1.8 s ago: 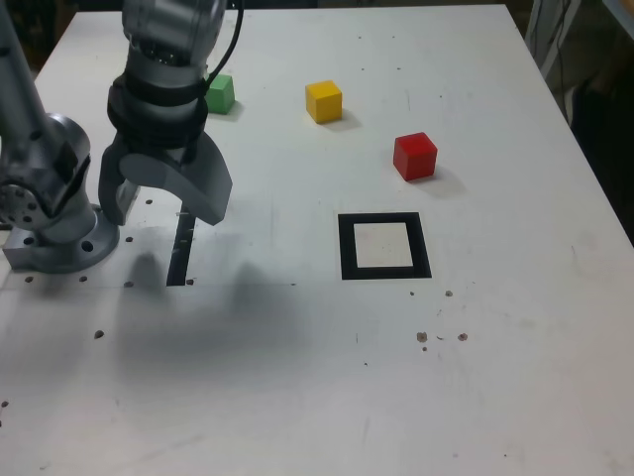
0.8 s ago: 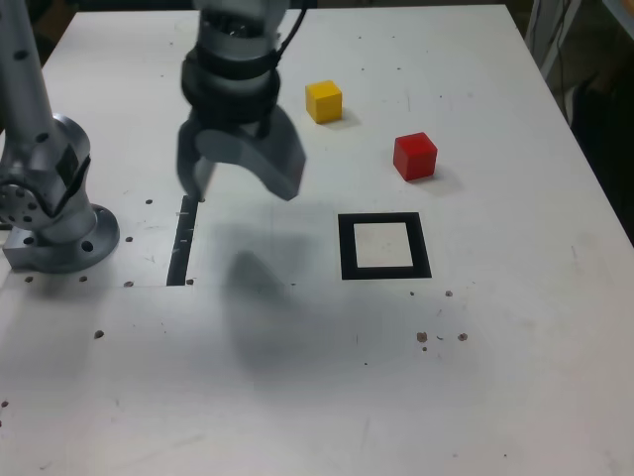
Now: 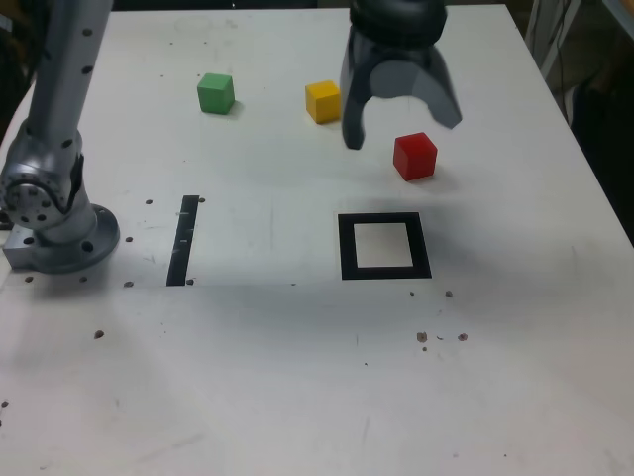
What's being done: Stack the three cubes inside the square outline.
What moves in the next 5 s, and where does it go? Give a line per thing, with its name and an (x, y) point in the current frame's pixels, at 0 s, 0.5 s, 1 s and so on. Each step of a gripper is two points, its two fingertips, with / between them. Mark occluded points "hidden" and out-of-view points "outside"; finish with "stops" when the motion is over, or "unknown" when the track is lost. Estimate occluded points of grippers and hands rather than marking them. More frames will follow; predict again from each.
red cube: (415, 157) (415, 157) (415, 157) (415, 157) (423, 156) (422, 153) (399, 177) (381, 204) (376, 228) (378, 236) (375, 237)
gripper: (440, 149)/(357, 139) (444, 141)/(371, 142) (456, 156)/(392, 159) (442, 165)/(395, 167) (426, 164)/(403, 167) (416, 160)/(408, 161) (399, 161)/(388, 160) (374, 208)/(362, 207) (370, 235)/(358, 234) (413, 248)/(361, 244) (414, 194)/(330, 188)

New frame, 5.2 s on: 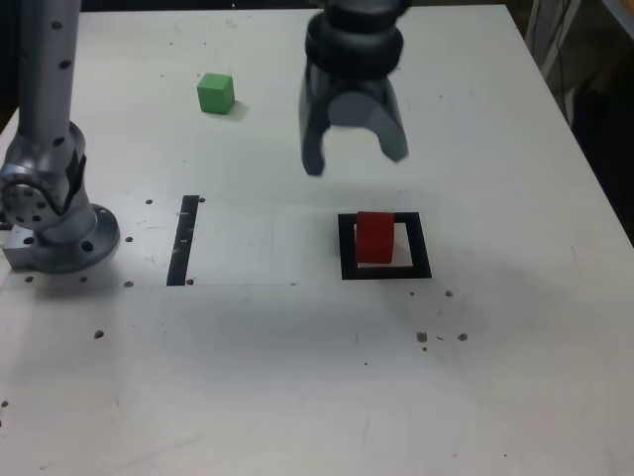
yellow cube: hidden (324, 102) (324, 102) (324, 102) (325, 102) (329, 100) (328, 94) (348, 111) (360, 157) (371, 202) (374, 209)
gripper: (404, 169)/(321, 163) (326, 100)/(249, 88) (352, 77)/(287, 74) (353, 101)/(298, 100) (344, 114)/(309, 114) (331, 111)/(320, 112) (320, 103)/(311, 103) (346, 120)/(334, 119) (368, 209)/(356, 206) (366, 216)/(354, 214) (383, 221)/(359, 217)

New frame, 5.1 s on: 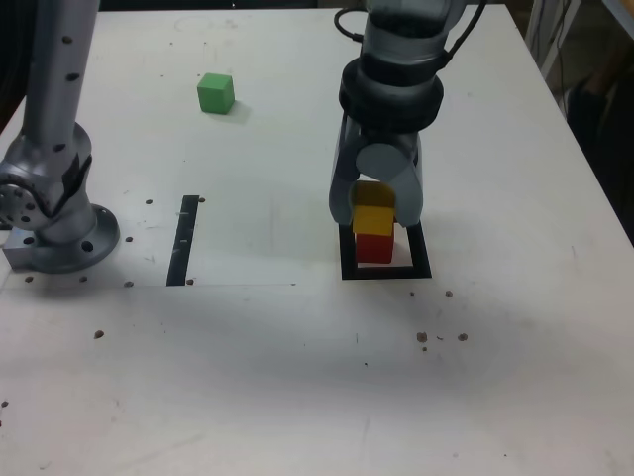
green cube: (216, 93) (216, 93) (216, 93) (216, 93) (216, 93) (216, 93) (216, 93) (216, 93) (219, 94) (227, 92) (251, 77)
gripper: (388, 221)/(358, 216) (421, 229)/(349, 215) (437, 207)/(348, 194) (374, 152)/(289, 138) (304, 74)/(230, 57) (290, 81)/(223, 63) (260, 81)/(193, 59) (255, 109)/(194, 87) (238, 118)/(203, 104) (231, 114)/(213, 109) (244, 92)/(232, 89)

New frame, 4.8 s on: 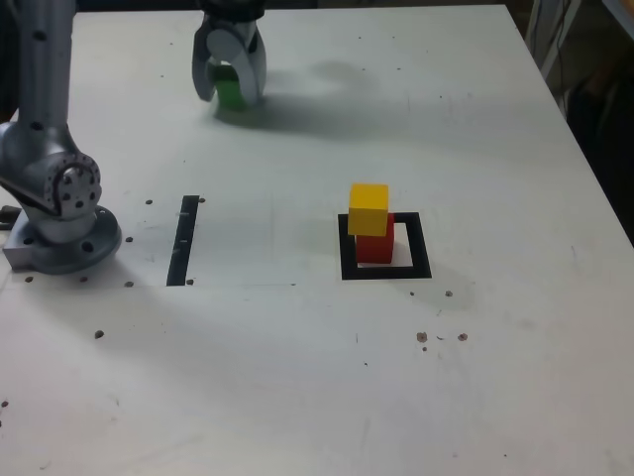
green cube: (233, 87) (277, 62) (325, 80) (353, 119) (368, 152) (369, 171) (367, 183) stops
gripper: (233, 104)/(221, 101) (272, 78)/(259, 74) (329, 107)/(313, 103) (357, 148)/(335, 145) (365, 168)/(343, 166) (369, 201)/(347, 199) (426, 209)/(344, 199) (432, 196)/(338, 187) (331, 143)/(232, 128) (234, 194)/(141, 177) (218, 235)/(130, 219)

